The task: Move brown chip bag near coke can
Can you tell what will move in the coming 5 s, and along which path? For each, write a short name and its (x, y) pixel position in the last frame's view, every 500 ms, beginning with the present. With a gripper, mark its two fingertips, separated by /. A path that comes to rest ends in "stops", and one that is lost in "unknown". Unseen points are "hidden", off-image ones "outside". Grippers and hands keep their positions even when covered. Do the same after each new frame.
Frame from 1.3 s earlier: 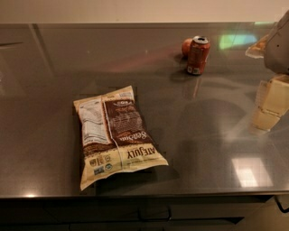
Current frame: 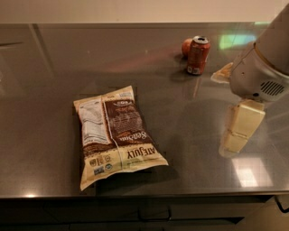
brown chip bag: (116, 134) (116, 134) (116, 134) (116, 134) (116, 134) (114, 135) (110, 135) (111, 131) (119, 124) (131, 114) (142, 103)
robot gripper: (212, 78)/(225, 155) (193, 91)/(204, 168) (179, 100)/(188, 177) (168, 107)/(175, 184) (157, 114)/(161, 191) (150, 124)/(152, 192) (143, 140)/(141, 179) (145, 141)/(144, 162) (155, 127)/(155, 138) (169, 106)/(169, 114) (178, 86)/(179, 95)

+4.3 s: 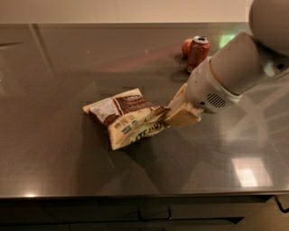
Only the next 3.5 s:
brown chip bag: (127, 117) (138, 106) (149, 95) (160, 84) (173, 74) (184, 69) (190, 68) (191, 68)
robot gripper: (166, 112)/(165, 121) (175, 92)/(176, 101) (184, 72)/(186, 82) (194, 55)/(196, 64) (203, 43)/(206, 51) (217, 40)/(219, 48) (222, 39)/(225, 47) (223, 39)/(226, 47)

